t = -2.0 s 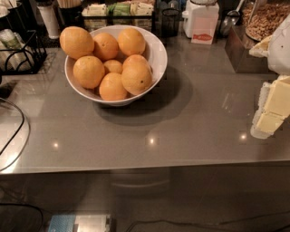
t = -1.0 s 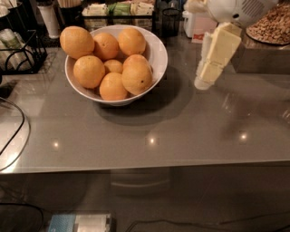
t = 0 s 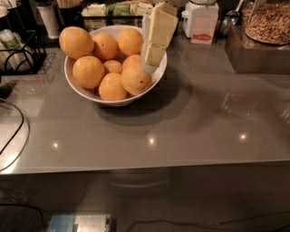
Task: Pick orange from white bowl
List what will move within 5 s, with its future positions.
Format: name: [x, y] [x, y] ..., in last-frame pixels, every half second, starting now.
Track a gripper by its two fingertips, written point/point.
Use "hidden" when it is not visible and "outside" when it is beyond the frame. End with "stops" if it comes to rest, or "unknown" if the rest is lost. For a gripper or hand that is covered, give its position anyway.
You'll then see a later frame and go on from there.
robot gripper: [148, 70]/[138, 0] [155, 63]/[146, 0] [150, 58]/[140, 0] [134, 55]/[124, 0] [126, 46]/[116, 0] [122, 49]/[110, 0] [105, 63]/[90, 0] [96, 64]/[82, 1] [88, 63]/[73, 2] [72, 62]/[57, 8] [72, 64]/[57, 14]

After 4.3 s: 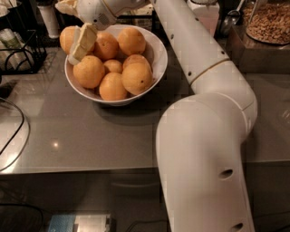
large orange: [77, 43] [77, 43] [77, 43] [77, 43] [77, 43] [77, 43] [77, 43] [77, 42] [77, 41] [76, 40] [74, 35]
robot gripper: [72, 62]/[57, 6] [72, 64]/[57, 12] [79, 60]/[71, 10] [86, 56]/[84, 7] [84, 57]/[83, 12] [80, 60]/[80, 20] [77, 61]/[76, 25] [76, 59]/[74, 28] [73, 56]/[74, 28] [70, 53]/[73, 27] [70, 50]/[72, 19]

